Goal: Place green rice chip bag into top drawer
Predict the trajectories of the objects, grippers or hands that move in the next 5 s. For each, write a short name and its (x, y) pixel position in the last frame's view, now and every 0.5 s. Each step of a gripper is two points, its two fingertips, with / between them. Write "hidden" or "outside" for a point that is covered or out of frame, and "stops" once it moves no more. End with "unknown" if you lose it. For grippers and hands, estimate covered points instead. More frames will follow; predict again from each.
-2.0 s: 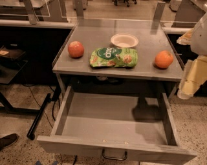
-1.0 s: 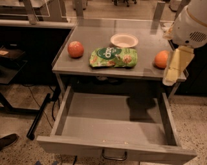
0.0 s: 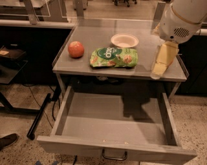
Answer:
robot gripper: (155, 77)/(153, 33) (141, 67)/(141, 30) (129, 60)/(131, 28) (128, 60)/(130, 30) (124, 62)/(127, 33) (126, 65)/(129, 37) (128, 66)/(131, 40) (127, 67)/(130, 41) (125, 68)/(129, 43) (126, 67)/(128, 47) (126, 65)/(127, 52)

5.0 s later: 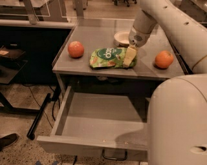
green rice chip bag: (113, 58) (115, 59) (118, 63) (120, 74) (121, 83) (120, 88) (119, 98) (118, 101) (116, 111) (115, 120) (113, 125)
robot gripper: (126, 65)/(127, 52) (127, 63)/(128, 56) (133, 64)/(133, 58) (139, 72)/(138, 65) (139, 82)/(139, 74) (137, 88)/(137, 80) (134, 99)/(133, 92) (132, 102)/(132, 96) (129, 113)/(130, 107) (127, 123)/(127, 117) (125, 129)/(125, 123)

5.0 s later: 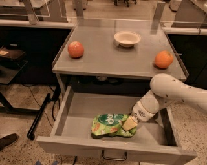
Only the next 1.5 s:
green rice chip bag: (113, 125) (113, 126) (112, 127) (110, 129)
robot gripper: (125, 129)/(125, 123) (125, 129)/(125, 123) (122, 132)/(125, 121) (120, 134)/(125, 118)

